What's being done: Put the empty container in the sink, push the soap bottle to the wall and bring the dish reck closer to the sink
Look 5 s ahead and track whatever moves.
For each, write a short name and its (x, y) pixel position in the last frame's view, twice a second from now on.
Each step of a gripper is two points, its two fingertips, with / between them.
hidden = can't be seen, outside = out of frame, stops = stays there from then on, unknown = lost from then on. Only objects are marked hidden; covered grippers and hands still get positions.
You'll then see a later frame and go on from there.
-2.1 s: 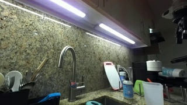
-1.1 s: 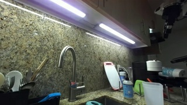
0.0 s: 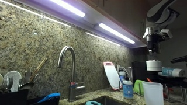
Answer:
gripper: (155, 58)/(151, 56) (155, 64)/(151, 63) (156, 67)/(152, 67) (156, 67)/(152, 67) (155, 75)/(151, 76) (156, 81)/(152, 83) (155, 83)/(150, 85) (154, 85)/(150, 87) (154, 87)/(150, 89) (153, 87)/(150, 89) (152, 88)/(151, 89)

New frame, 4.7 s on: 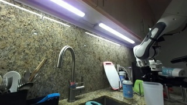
gripper: (153, 87)/(150, 89) (152, 89)/(151, 89) (151, 89)/(151, 89) (151, 89)/(150, 90) (150, 90)/(149, 90) (150, 90)/(149, 90) (150, 90)/(149, 90) (149, 90)/(149, 90) (147, 95)/(147, 95) (148, 95)/(144, 96) (148, 91)/(142, 93)

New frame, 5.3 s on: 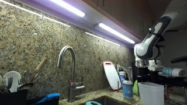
translucent plastic container: (151, 95) (152, 95) (152, 95) (152, 95) (152, 95) (152, 95) (153, 95) (158, 94) (158, 96) (158, 98) (158, 98)
gripper: (149, 88)/(143, 91) (151, 86)/(145, 88) (153, 86)/(147, 88) (151, 83)/(145, 85) (151, 79)/(145, 81) (157, 81)/(152, 84) (161, 85)/(158, 88) (162, 89)/(161, 90) (160, 89)/(160, 90) (161, 91)/(161, 92) (161, 91)/(161, 92)

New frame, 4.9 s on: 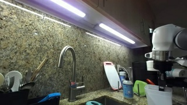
translucent plastic container: (159, 98) (157, 98) (156, 98) (150, 97) (143, 99) (143, 101) (145, 104) (145, 104) (139, 104) (133, 104) hidden
gripper: (161, 91)/(161, 92) (159, 91)/(159, 91) (155, 90)/(155, 91) (150, 89)/(150, 90) (145, 93)/(145, 94) (144, 95)/(144, 96) (146, 99)/(146, 100) outside outside outside outside

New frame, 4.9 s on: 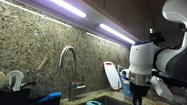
gripper: outside outside outside outside outside outside outside outside (118, 101)/outside (124, 91)/(122, 101) (130, 82)/(126, 89)

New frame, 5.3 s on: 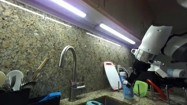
soap pump bottle with blue label: (128, 88) (128, 88) (128, 88) (128, 88) (128, 88) (127, 88) (125, 87) (123, 86) stops
gripper: (132, 81)/(128, 87) (136, 80)/(129, 84) (139, 84)/(133, 88) (137, 88)/(135, 89) (134, 87)/(134, 87) (132, 86)/(132, 86) (129, 86)/(129, 86) (124, 83)/(124, 83) (127, 87)/(126, 88) (132, 88)/(132, 88) (133, 88)/(133, 88)

